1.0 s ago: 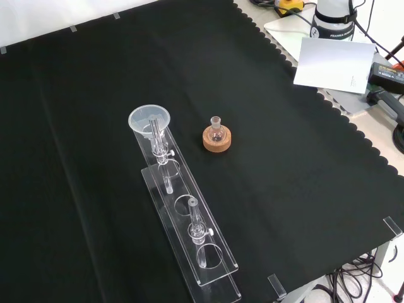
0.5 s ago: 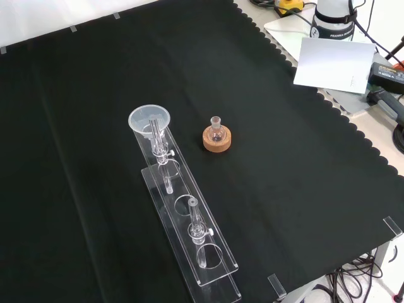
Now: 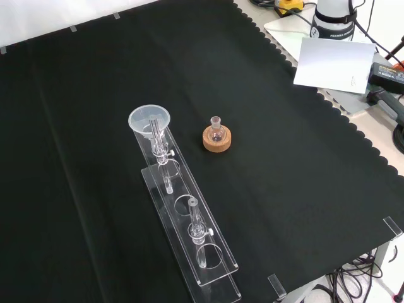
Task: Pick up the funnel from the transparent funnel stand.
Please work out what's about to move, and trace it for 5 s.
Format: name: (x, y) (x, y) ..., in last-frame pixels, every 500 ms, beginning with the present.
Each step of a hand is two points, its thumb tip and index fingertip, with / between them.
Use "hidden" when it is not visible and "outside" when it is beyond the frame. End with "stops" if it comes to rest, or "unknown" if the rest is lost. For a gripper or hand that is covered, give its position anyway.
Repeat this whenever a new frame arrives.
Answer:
white five-fingered robot hand: outside outside (174, 11)/(116, 0) (166, 37)/(106, 22) (165, 71)/(101, 66) (174, 101)/(107, 104) (177, 113)/(111, 117) (174, 120)/(111, 123) (175, 123)/(112, 126) (179, 118)/(114, 120) (191, 124)/(126, 124)

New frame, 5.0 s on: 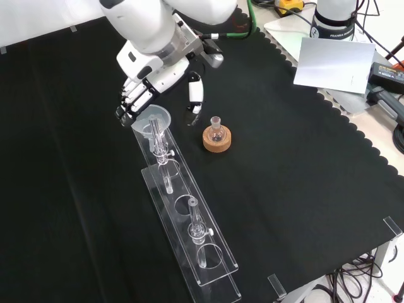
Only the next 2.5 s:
translucent plastic funnel: (150, 122) (150, 122) (150, 122) (150, 117) (150, 92) (162, 67)
white five-fingered robot hand: (191, 124)/(126, 124) (186, 128)/(122, 128) (181, 131)/(118, 131) (174, 125)/(117, 121) (174, 104)/(114, 91) (186, 81)/(125, 65)

